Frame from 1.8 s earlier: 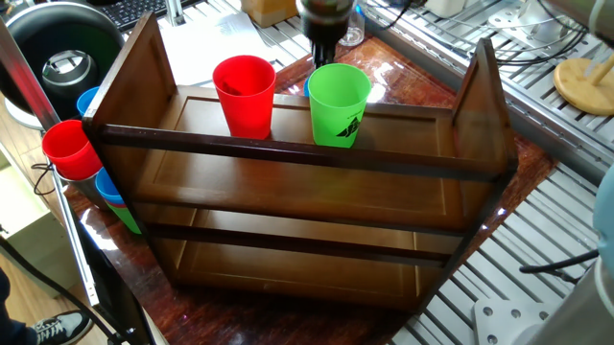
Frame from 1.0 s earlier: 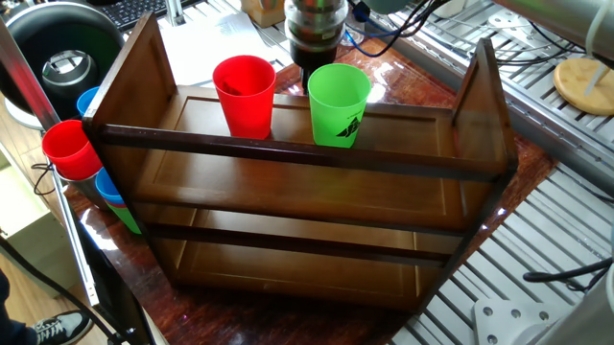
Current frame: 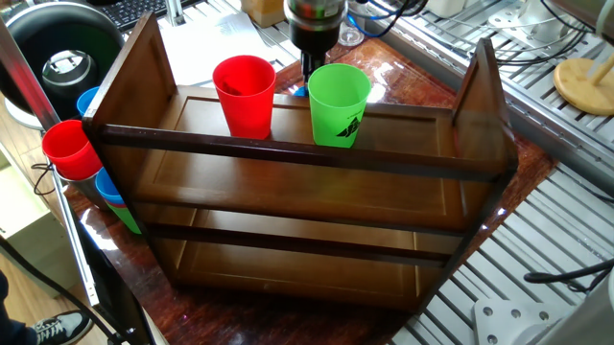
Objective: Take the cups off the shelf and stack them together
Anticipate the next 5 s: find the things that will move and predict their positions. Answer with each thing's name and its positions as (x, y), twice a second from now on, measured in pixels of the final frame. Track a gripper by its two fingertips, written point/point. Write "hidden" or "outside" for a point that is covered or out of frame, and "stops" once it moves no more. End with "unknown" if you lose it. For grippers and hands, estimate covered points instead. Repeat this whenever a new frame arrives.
gripper: (310, 96)/(310, 95) (311, 97)/(311, 97) (304, 102)/(304, 102) (304, 100)/(304, 100) (304, 104)/(303, 103) (305, 112)/(305, 112) (306, 117)/(304, 110) (307, 113)/(303, 104) (310, 102)/(304, 91) (320, 81)/(316, 72) (345, 67)/(344, 65)

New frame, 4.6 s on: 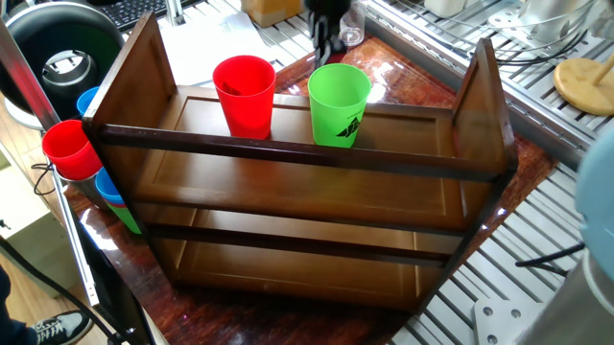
green cup with black print: (338, 104) (338, 104) (338, 104) (338, 104) (338, 104) (338, 104) (338, 104) (337, 103) (334, 101) (335, 88) (330, 51)
gripper: (323, 79)/(318, 70) (346, 66)/(346, 65) (345, 57)/(344, 56) (339, 59)/(335, 49) (351, 56)/(346, 42) (355, 60)/(350, 43) (345, 71)/(342, 50) (334, 78)/(332, 57) (329, 79)/(329, 78) (334, 71)/(334, 70) (323, 31)/(323, 30)

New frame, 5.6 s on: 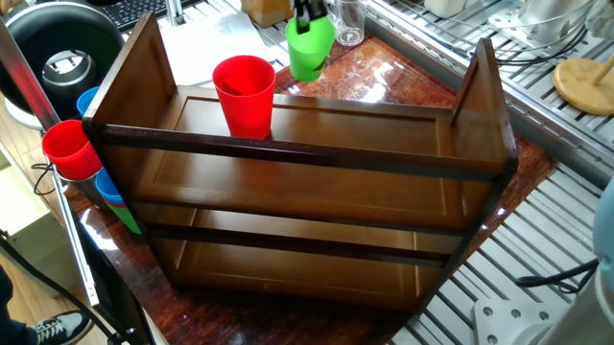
green cup with black print: (310, 46) (310, 66) (318, 79) (311, 80) (299, 81) (300, 86) (300, 90) hidden hidden hidden hidden
gripper: (302, 34)/(301, 34) (301, 52)/(301, 51) (316, 70)/(316, 69) (307, 68)/(307, 67) (292, 68)/(292, 68) (293, 75)/(293, 74) (295, 79)/(294, 79) (295, 85)/(294, 84) (299, 89)/(296, 82) (303, 88)/(299, 78) (313, 67)/(310, 58)

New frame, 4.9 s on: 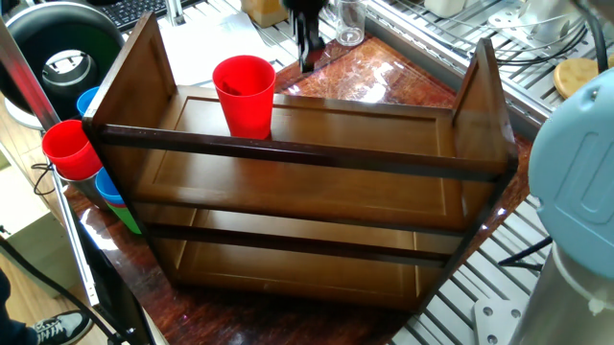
red plastic cup: (246, 97) (246, 97) (246, 97) (246, 97) (246, 97) (246, 97) (246, 96) (246, 94) (255, 84) (264, 70) (276, 50)
gripper: (309, 72)/(305, 63) (324, 55)/(324, 54) (312, 46)/(312, 45) (305, 56)/(306, 46) (285, 53)/(290, 42) (265, 61)/(273, 49) (251, 66)/(259, 54) (247, 69)/(255, 58) (254, 65)/(254, 64) (268, 34)/(268, 34) (272, 18)/(272, 17)

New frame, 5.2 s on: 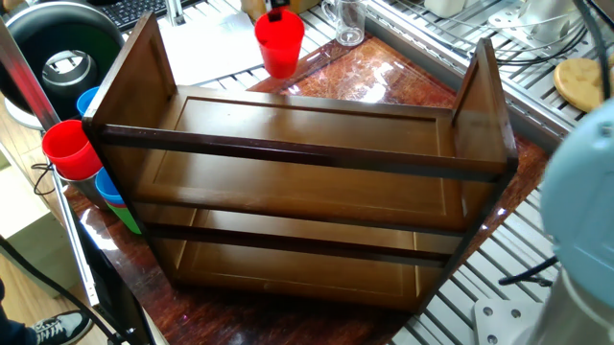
red plastic cup: (280, 42) (298, 48) (306, 62) (302, 69) (299, 78) (300, 87) (301, 96) (302, 108) (301, 115) stops
gripper: (275, 23)/(275, 23) (293, 32)/(292, 32) (303, 42)/(303, 41) (297, 51)/(297, 50) (292, 60)/(292, 59) (295, 68)/(295, 67) (299, 78)/(297, 70) (302, 74)/(299, 63) (320, 37)/(320, 37) (356, 34)/(356, 33) (359, 33)/(359, 33)

